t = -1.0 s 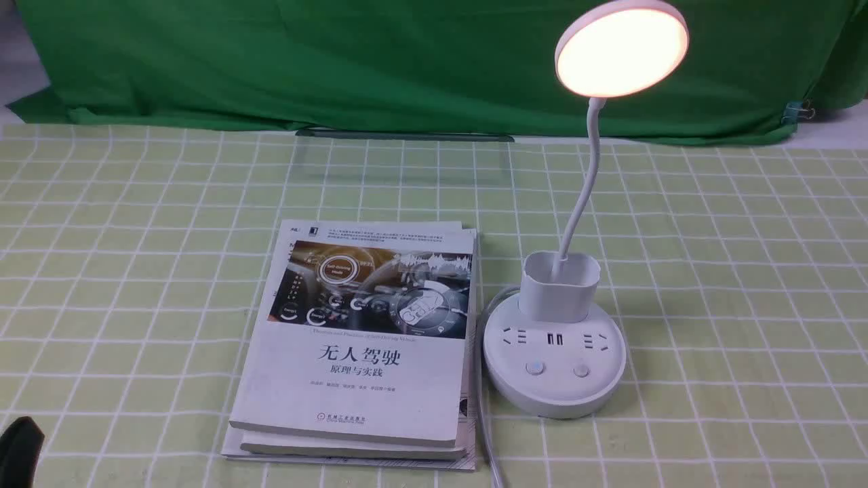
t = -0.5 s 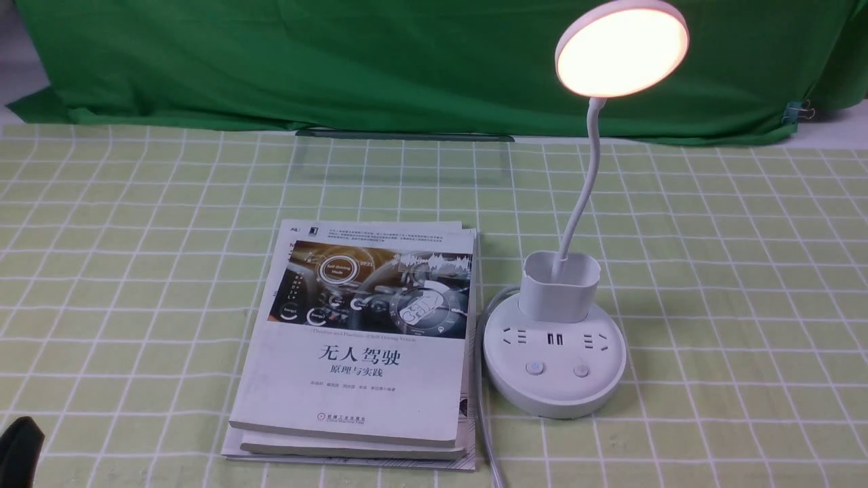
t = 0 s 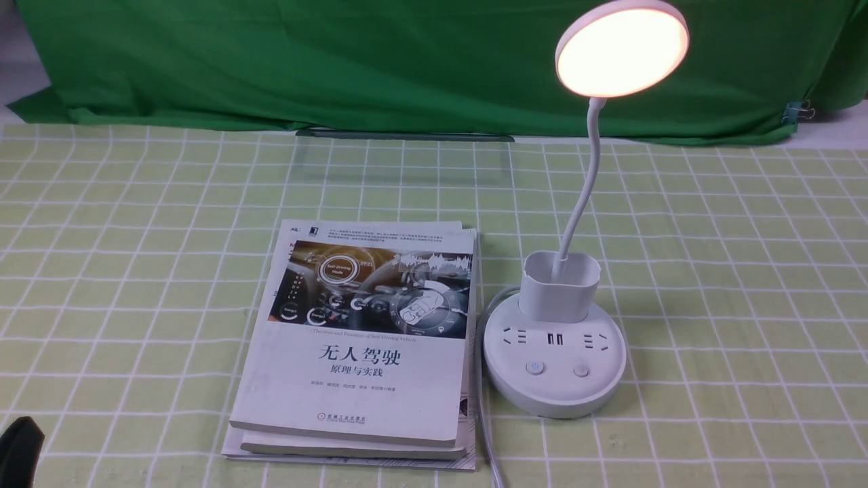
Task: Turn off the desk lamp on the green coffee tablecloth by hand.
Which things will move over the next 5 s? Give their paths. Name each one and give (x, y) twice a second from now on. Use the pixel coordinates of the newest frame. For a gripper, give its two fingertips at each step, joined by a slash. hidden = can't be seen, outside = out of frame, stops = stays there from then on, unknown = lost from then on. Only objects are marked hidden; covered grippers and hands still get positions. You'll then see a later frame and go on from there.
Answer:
right gripper: outside outside outside outside (551, 345)/(585, 364) (537, 337)/(574, 359) (544, 328)/(580, 347) (542, 340)/(580, 361) (538, 338)/(576, 359) (532, 341)/(572, 362) (583, 340)/(617, 367)

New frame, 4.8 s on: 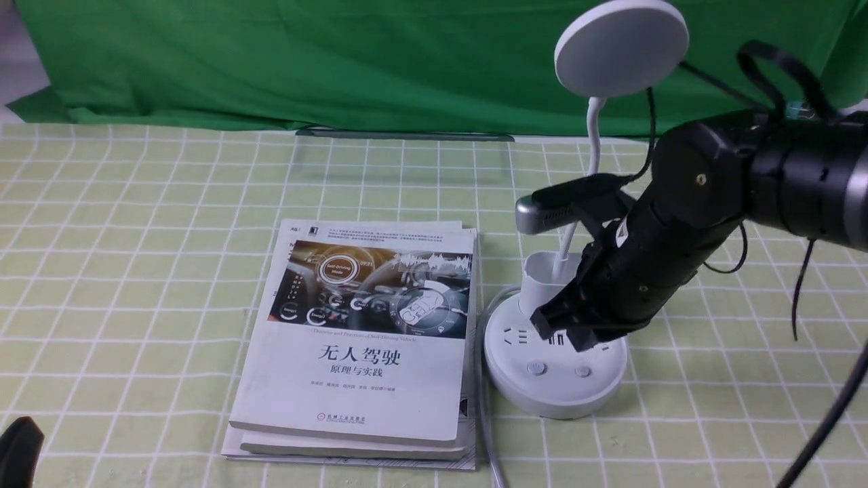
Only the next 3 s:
right gripper: (538, 328)/(576, 347) (649, 359)/(679, 396) (764, 373)/(788, 435) (837, 366)/(860, 450) outside outside outside

